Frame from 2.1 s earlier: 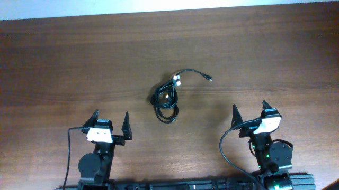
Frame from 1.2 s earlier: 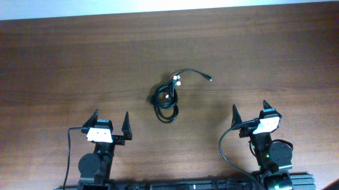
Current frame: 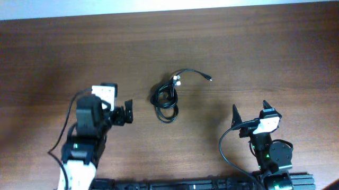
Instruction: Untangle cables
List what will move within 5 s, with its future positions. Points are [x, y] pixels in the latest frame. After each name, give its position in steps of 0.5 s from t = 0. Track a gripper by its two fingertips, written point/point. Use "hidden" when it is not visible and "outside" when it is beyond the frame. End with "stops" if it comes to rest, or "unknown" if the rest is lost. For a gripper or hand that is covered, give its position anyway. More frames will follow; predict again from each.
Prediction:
thin black cable: [169, 98] [169, 98] [169, 98] [169, 97] [169, 94] [168, 94] [172, 94] [175, 91] [191, 91] [190, 85] [196, 86]
long black cable with large plug: [166, 98] [166, 98] [166, 98] [166, 97] [166, 94] [166, 93] [170, 92] [174, 90] [189, 89] [188, 83] [194, 84]
black cable with silver plug: [165, 95] [165, 95] [165, 95] [166, 94] [166, 90] [166, 90] [169, 89] [172, 87] [187, 85] [187, 79] [193, 81]
robot's left gripper: [105, 100]/[132, 102] [125, 81]/[148, 85] [151, 89]/[160, 92] [160, 86]/[161, 86] [158, 85]/[159, 85] [158, 85]/[159, 85] [160, 87]/[161, 87] [164, 87]/[165, 87] [179, 83]/[179, 83] [180, 76]/[180, 76] [187, 80]/[188, 80]
robot's right gripper: [234, 106]/[262, 101] [234, 106]/[262, 101] [234, 106]/[262, 101] [234, 106]/[262, 101] [234, 106]/[262, 101] [234, 106]/[262, 101] [226, 109]/[252, 100] [224, 100]/[248, 97] [192, 87]/[200, 87] [194, 88]/[199, 89] [196, 83]/[202, 86]

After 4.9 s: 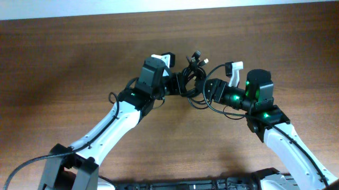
thin black cable: [196, 85] [197, 89] [194, 89] [195, 90] [193, 93] [186, 98] [179, 104] [177, 105] [175, 106] [183, 101] [185, 102]
long black cable with large plug: [194, 83] [195, 88] [192, 89] [194, 90] [194, 90] [191, 90] [188, 89] [190, 96] [193, 103] [191, 99] [192, 100]
black cable with silver plug: [192, 80] [194, 85] [191, 86] [193, 88] [193, 88] [190, 88] [186, 88] [189, 93] [192, 99] [189, 91] [188, 92]
robot's left gripper: [186, 79]/[187, 79] [188, 82]/[189, 82] [183, 81]/[183, 81] [165, 81]/[173, 81] [188, 91]/[190, 91] [149, 66]/[150, 66] [158, 82]/[167, 83] [172, 87]/[174, 88] [139, 77]/[139, 77] [153, 83]/[170, 88] [182, 100]/[191, 106]
robot's right gripper: [196, 84]/[202, 86] [200, 91]/[200, 91] [201, 94]/[201, 94] [205, 100]/[205, 100] [204, 99]/[204, 99] [209, 103]/[209, 103] [196, 96]/[196, 96] [193, 97]/[193, 96] [209, 109]/[209, 109] [205, 100]/[205, 100] [197, 99]/[197, 99]

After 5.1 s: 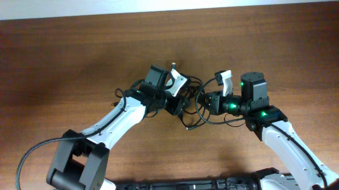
thin black cable: [185, 103] [166, 94] [158, 91] [185, 109] [189, 111] [194, 110] [210, 109] [225, 99] [240, 90] [260, 94] [304, 116]
long black cable with large plug: [192, 100] [169, 85] [156, 75] [179, 84] [184, 87] [186, 88] [184, 89] [171, 84] [163, 84] [175, 89] [185, 93]
black cable with silver plug: [188, 92] [165, 81] [151, 73] [175, 81] [180, 83] [180, 84] [172, 83] [150, 75] [146, 73] [159, 79] [166, 84]
robot's left gripper: [184, 100]/[190, 105] [167, 85]/[167, 86] [132, 68]/[132, 68] [182, 82]/[182, 82] [186, 85]/[186, 85] [179, 85]/[179, 85] [152, 81]/[152, 81] [103, 71]/[103, 71] [94, 68]/[94, 68] [152, 81]/[152, 81] [160, 83]/[160, 83]
robot's right gripper: [197, 99]/[197, 98] [218, 111]/[218, 111] [224, 88]/[236, 90] [197, 88]/[209, 88] [197, 90]/[204, 95] [207, 94]/[207, 94] [253, 105]/[253, 105] [287, 114]/[287, 114] [286, 108]/[286, 108] [309, 93]/[309, 94] [288, 74]/[303, 92]

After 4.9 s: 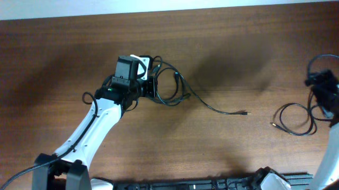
long black cable with large plug: [184, 92] [190, 95] [186, 95] [183, 95] [184, 93] [189, 89] [228, 70] [258, 65] [306, 61] [308, 83] [308, 104]
black cable with silver plug: [165, 83] [171, 84] [166, 83] [162, 81] [162, 79] [166, 73] [139, 70] [127, 69] [123, 70] [153, 68] [171, 69]
robot's left gripper: [157, 83]/[157, 83] [160, 81]/[174, 87] [130, 84]/[146, 82] [133, 86]/[148, 84] [133, 87]/[149, 85] [145, 80]/[160, 78] [108, 76]/[108, 76] [87, 75]/[87, 75] [89, 78]/[89, 78] [125, 75]/[125, 75] [148, 80]/[148, 80]
robot's right gripper: [308, 75]/[322, 96] [213, 90]/[233, 88] [181, 96]/[197, 88] [170, 85]/[183, 77] [182, 69]/[182, 69] [181, 61]/[182, 61] [274, 61]/[275, 61] [328, 69]/[328, 69] outside [331, 62]/[331, 62] [311, 73]/[327, 96]

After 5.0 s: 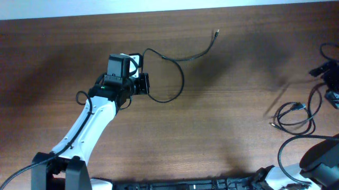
long black cable with large plug: [308, 106] [307, 115] stops
black cable with silver plug: [172, 69] [176, 71] [193, 79] [191, 80] [191, 80] [191, 80] [188, 81] [280, 63] [297, 70] [301, 81] [298, 84]
robot's left gripper: [148, 81]/[148, 81] [162, 85]/[162, 85] [158, 86]/[174, 95] [116, 86]/[135, 83] [100, 91]/[118, 83] [99, 91]/[118, 83] [99, 91]/[118, 83] [99, 91]/[118, 83] [99, 91]/[118, 83] [114, 88]/[139, 87] [95, 98]/[123, 95]
robot's right gripper: [310, 73]/[325, 95] [289, 59]/[306, 76] [217, 78]/[240, 77] [191, 92]/[211, 85] [149, 90]/[165, 88] [141, 89]/[154, 89] [147, 89]/[147, 89] [252, 27]/[252, 27] [300, 59]/[312, 74] [232, 92]/[257, 92] [248, 106]/[279, 105]

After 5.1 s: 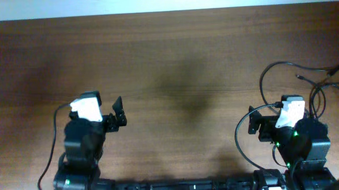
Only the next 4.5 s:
robot's left gripper: [92, 101]/[121, 98] [89, 101]/[118, 98] [89, 101]/[118, 98] [89, 101]/[118, 98] [89, 101]/[118, 98] [89, 101]/[118, 98] [89, 101]/[118, 98] [92, 104]/[120, 102] [92, 107]/[121, 108] [98, 111]/[126, 112]
robot's right gripper: [250, 108]/[281, 107] [250, 108]/[281, 107] [250, 108]/[282, 108] [252, 104]/[286, 100] [245, 98]/[276, 94] [236, 105]/[264, 101] stops

